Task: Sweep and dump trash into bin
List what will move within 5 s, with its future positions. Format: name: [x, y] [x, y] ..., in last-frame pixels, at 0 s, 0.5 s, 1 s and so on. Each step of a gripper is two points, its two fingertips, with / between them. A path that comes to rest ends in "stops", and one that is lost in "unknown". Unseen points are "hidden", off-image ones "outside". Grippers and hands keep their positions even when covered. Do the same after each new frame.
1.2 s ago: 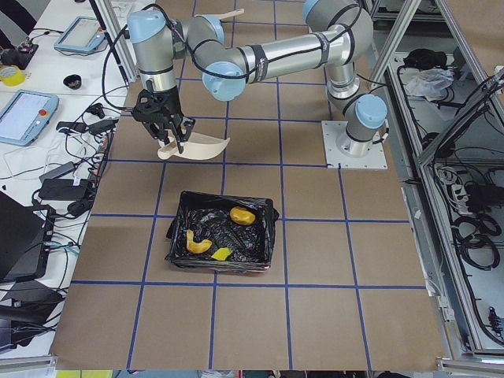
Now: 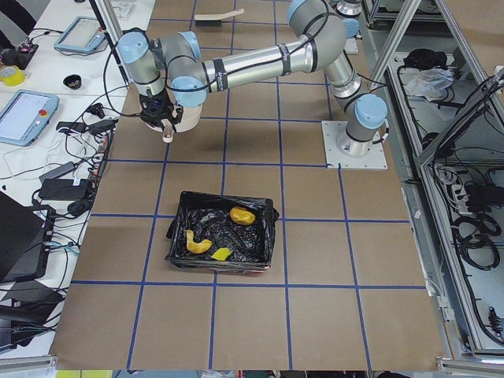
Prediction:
beige dustpan: [181, 117] [184, 116] [186, 115] [189, 118] [192, 122] [196, 125] stops
robot's left gripper: [176, 132]/[167, 134] [176, 127]/[168, 128] [178, 128]/[170, 129] [180, 135]/[172, 135] [188, 141]/[181, 142] [190, 140]/[183, 141] [197, 140]/[190, 141] [196, 142]/[186, 143] [190, 143]/[169, 144] [174, 139]/[150, 138] [164, 129]/[139, 122]

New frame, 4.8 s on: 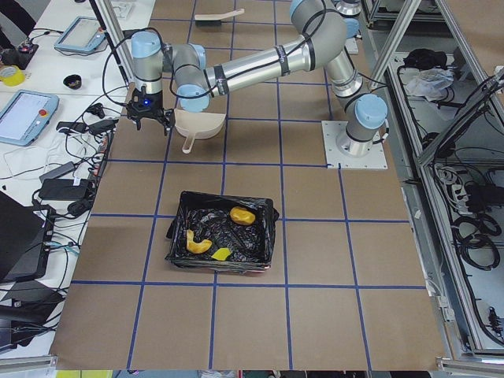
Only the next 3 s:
robot's left gripper: [165, 134]/[141, 129] [164, 112]/[141, 101] [177, 87]/[160, 73] [197, 70]/[188, 57] [214, 63]/[211, 49] [226, 66]/[227, 51] [228, 65]/[230, 51]

